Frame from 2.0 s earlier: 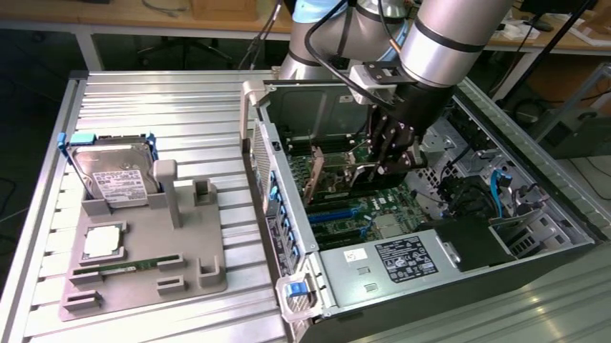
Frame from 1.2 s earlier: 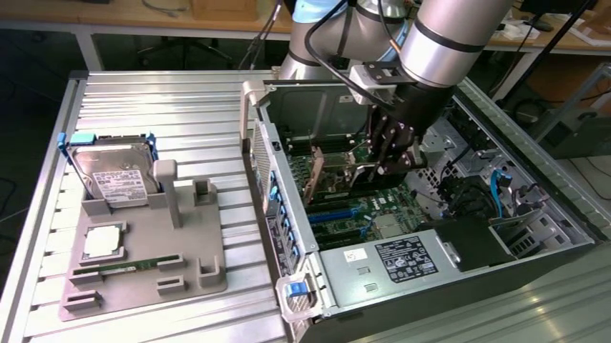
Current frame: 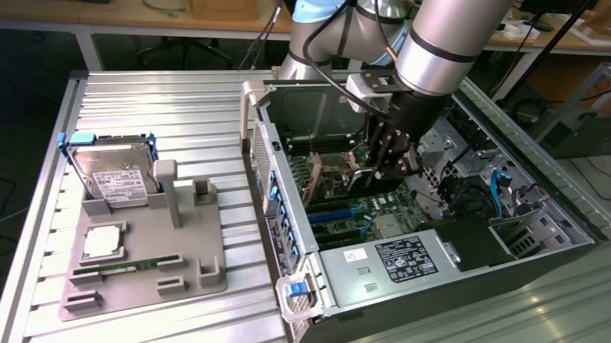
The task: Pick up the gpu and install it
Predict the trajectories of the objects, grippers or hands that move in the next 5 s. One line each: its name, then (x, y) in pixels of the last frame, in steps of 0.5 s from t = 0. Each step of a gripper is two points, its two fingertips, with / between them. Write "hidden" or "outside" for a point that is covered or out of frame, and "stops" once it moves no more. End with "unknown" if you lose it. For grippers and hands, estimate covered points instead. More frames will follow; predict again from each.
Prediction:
black graphics card: (353, 184) (352, 186) (350, 188) (348, 190) (347, 191) (347, 191) (346, 192) (345, 193) (342, 195) (339, 196) (337, 197)
gripper: (368, 172)/(372, 181) (367, 173)/(371, 182) (365, 175)/(369, 184) (362, 178)/(366, 187) (360, 181)/(364, 189) (360, 181)/(364, 189) (360, 181)/(364, 190) (359, 183)/(363, 191) (356, 184)/(360, 192) (353, 185)/(357, 193) (349, 187)/(353, 195)

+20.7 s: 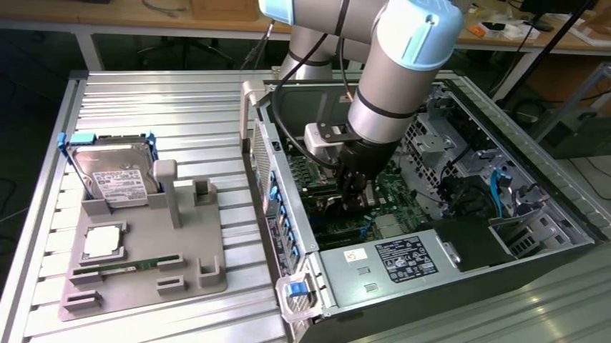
gripper: (337, 201)/(340, 210) (337, 202)/(340, 210) (336, 201)/(340, 210) (335, 197)/(342, 214) (338, 189)/(345, 208) (341, 180)/(349, 199) (341, 180)/(347, 195) (344, 187)/(344, 188) stops

